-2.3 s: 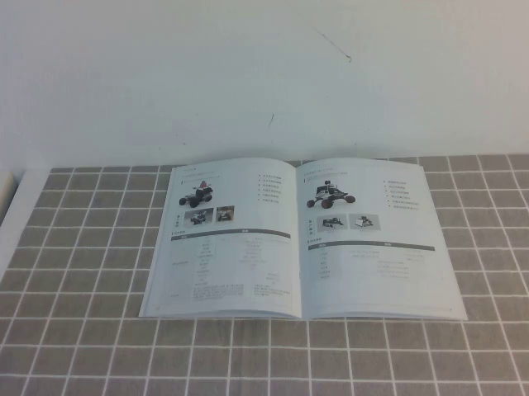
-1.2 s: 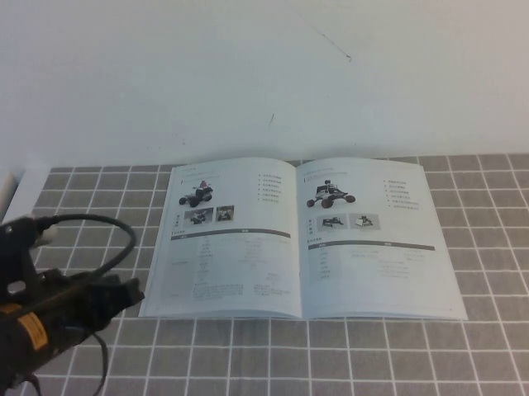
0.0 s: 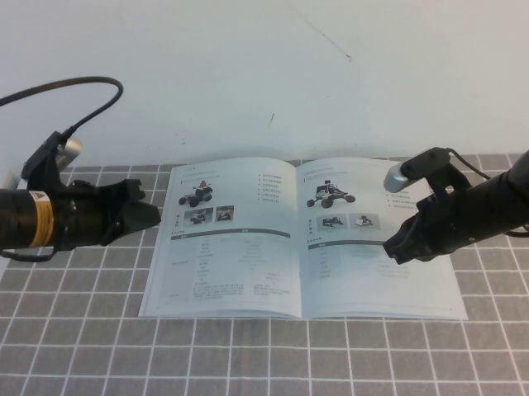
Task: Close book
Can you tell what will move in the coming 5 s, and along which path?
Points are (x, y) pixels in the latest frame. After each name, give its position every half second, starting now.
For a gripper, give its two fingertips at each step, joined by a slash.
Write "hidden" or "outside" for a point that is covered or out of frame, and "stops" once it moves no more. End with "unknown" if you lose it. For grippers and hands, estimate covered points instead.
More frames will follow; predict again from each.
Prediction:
left gripper: (160, 217)/(145, 196) (163, 220)/(145, 205) (168, 227)/(149, 220) (181, 251)/(169, 261) (194, 274)/(188, 301) (202, 291)/(198, 323) (201, 296)/(194, 317) (201, 301)/(191, 310) (186, 277)/(174, 275) (162, 233)/(150, 219) (161, 203)/(152, 192)
right gripper: (390, 256)/(384, 245) (389, 267)/(383, 256) (388, 276)/(382, 266) (388, 276)/(382, 266) (388, 276)/(382, 266) (388, 276)/(382, 266) (388, 276)/(382, 266) (388, 276)/(382, 266) (387, 278)/(381, 268) (386, 281)/(380, 272) (385, 284)/(379, 274)

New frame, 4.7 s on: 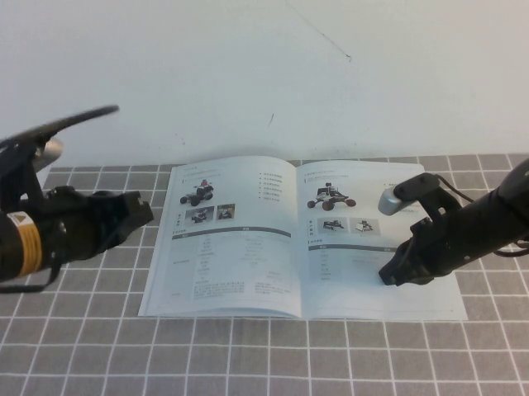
left gripper: (152, 215)/(140, 197) (167, 195)/(160, 189) (183, 175)/(181, 181) (203, 176)/(202, 184) (209, 152)/(202, 151) (206, 111)/(188, 93) (154, 130)/(137, 137) (156, 215)/(148, 246) (152, 266)/(161, 307) (202, 260)/(214, 295) (224, 219)/(231, 246)
right gripper: (385, 283)/(379, 273) (384, 285)/(379, 275) (384, 287)/(378, 277) (384, 289)/(378, 279) (384, 291)/(378, 281) (384, 293)/(378, 283) (384, 294)/(379, 283) (384, 292)/(378, 281) (381, 287)/(375, 277) (381, 278)/(375, 267) (383, 268)/(378, 257)

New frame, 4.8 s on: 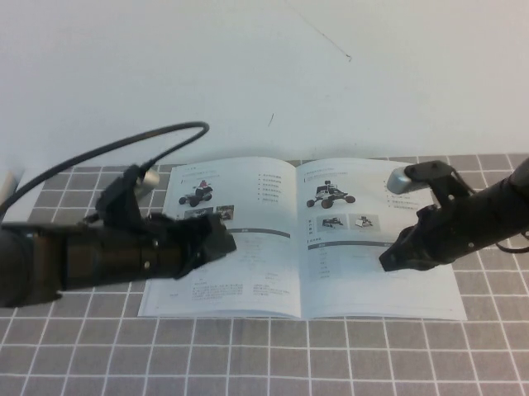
white softcover book: (301, 238) (301, 238) (301, 238) (301, 238) (301, 238) (301, 238) (301, 238) (303, 234) (319, 224) (345, 215) (361, 214)
left gripper: (222, 221)/(235, 245) (228, 216)/(226, 248) (215, 225)/(196, 254) (181, 245)/(155, 265) (162, 259)/(136, 274) (164, 262)/(139, 277) (168, 263)/(145, 279) (180, 251)/(157, 269) (227, 217)/(203, 237) (296, 187)/(274, 204) (339, 174)/(322, 186)
right gripper: (385, 270)/(379, 259) (380, 265)/(375, 253) (374, 278)/(369, 265) (372, 289)/(367, 276) (372, 291)/(367, 279) (372, 291)/(367, 279) (372, 291)/(367, 279) (372, 291)/(367, 279) (372, 291)/(367, 279) (372, 291)/(367, 279) (386, 271)/(381, 259)

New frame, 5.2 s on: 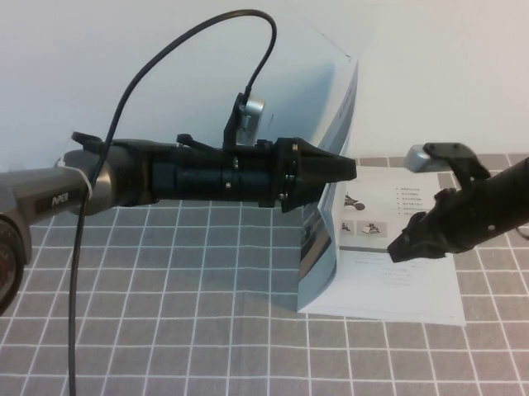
white softcover book: (366, 214) (375, 221) (379, 241) stops
left gripper: (355, 169)/(341, 180) (394, 188)/(380, 206) (386, 174)/(366, 161) (359, 221)/(354, 200) (330, 216)/(329, 193) (264, 143)/(268, 129) (155, 191)/(148, 130) (107, 312)/(96, 221) (78, 377)/(69, 279) outside outside
right gripper: (393, 262)/(388, 249) (488, 198)/(484, 184) (489, 219)/(484, 205) (493, 247)/(487, 232) (498, 249)/(492, 233) outside outside outside outside outside outside

